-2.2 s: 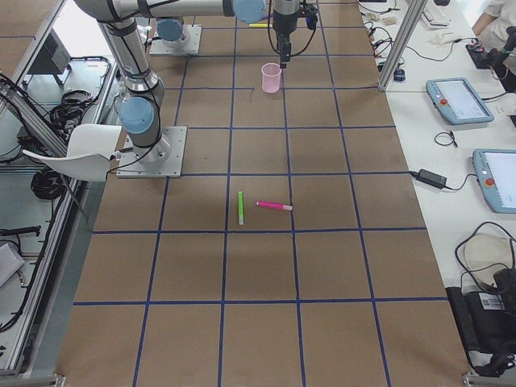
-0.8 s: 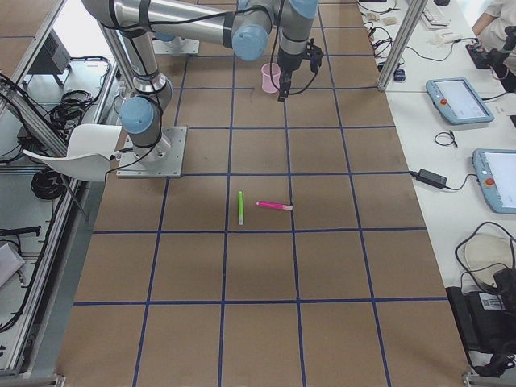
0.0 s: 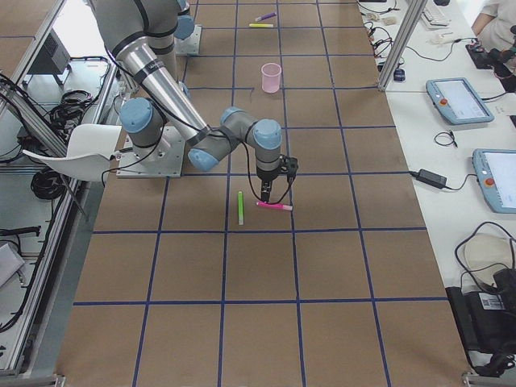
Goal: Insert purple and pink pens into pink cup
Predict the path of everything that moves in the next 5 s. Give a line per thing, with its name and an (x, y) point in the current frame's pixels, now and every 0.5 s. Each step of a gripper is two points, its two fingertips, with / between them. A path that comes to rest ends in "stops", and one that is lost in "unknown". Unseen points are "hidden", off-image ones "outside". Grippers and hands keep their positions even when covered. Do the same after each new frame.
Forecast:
pink pen: (274, 206) (274, 206) (275, 203) (282, 173) (290, 143) (286, 114) (276, 84) (265, 55) (267, 59) (270, 66) (272, 72)
purple pen: (265, 17) (265, 17) (265, 17) (265, 17) (265, 17) hidden hidden hidden hidden hidden (291, 10)
right gripper: (264, 202)/(266, 198) (262, 205)/(264, 200) (261, 205)/(263, 200) (267, 175)/(270, 171) (273, 146)/(276, 141) (272, 114)/(276, 110) (267, 82)/(270, 79) (262, 50)/(265, 47) (265, 52)/(268, 50) (269, 59)/(272, 56) (273, 65)/(276, 62)
left gripper: outside outside outside outside (277, 16)/(271, 12) outside outside outside outside outside (299, 6)/(295, 3)

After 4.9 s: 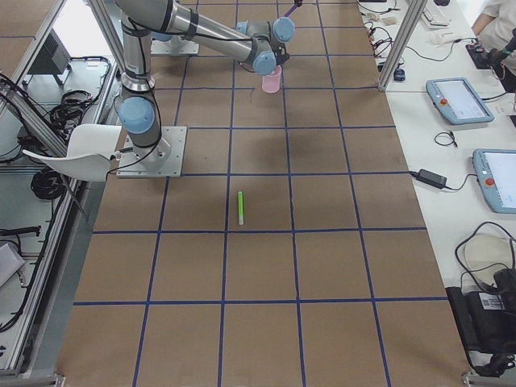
purple pen: (291, 10) hidden hidden hidden (279, 59) (276, 67) (272, 76) stops
right gripper: (272, 64)/(275, 60) (277, 72)/(278, 69) (282, 81)/(281, 77) (288, 90)/(285, 85) (291, 78)/(289, 72) (287, 78)/(286, 72) (282, 79)/(283, 73) (278, 83)/(280, 77) stops
left gripper: (299, 6)/(295, 3) outside outside outside (285, 52)/(282, 48) outside outside outside outside outside outside

